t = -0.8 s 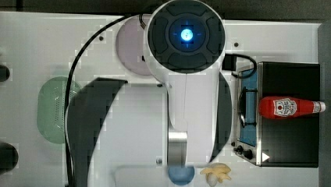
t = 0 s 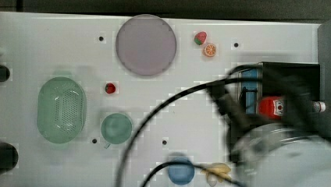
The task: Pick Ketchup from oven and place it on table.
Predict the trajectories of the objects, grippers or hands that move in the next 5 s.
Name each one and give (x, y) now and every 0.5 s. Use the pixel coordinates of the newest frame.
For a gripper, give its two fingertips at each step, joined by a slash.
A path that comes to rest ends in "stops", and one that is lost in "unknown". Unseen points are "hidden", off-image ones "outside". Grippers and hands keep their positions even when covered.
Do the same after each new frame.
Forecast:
red ketchup bottle: (291, 107) (291, 107) (291, 107) (291, 107) (291, 107) (295, 103) (300, 85) hidden hidden hidden hidden
robot gripper: (250, 143)/(267, 162) (267, 126)/(278, 147) (283, 108)/(290, 132) (290, 98)/(294, 122) (286, 98)/(291, 117) (290, 95)/(297, 114) (294, 79)/(304, 97) (228, 54)/(244, 68) (164, 48)/(185, 57) (167, 65)/(185, 74) (170, 82)/(185, 90)

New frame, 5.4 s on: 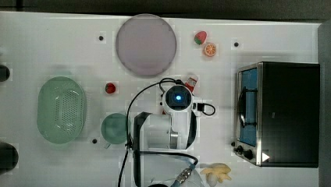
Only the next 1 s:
robot gripper: (172, 93)/(185, 102) (167, 90)/(187, 102) (179, 92)/(206, 107)

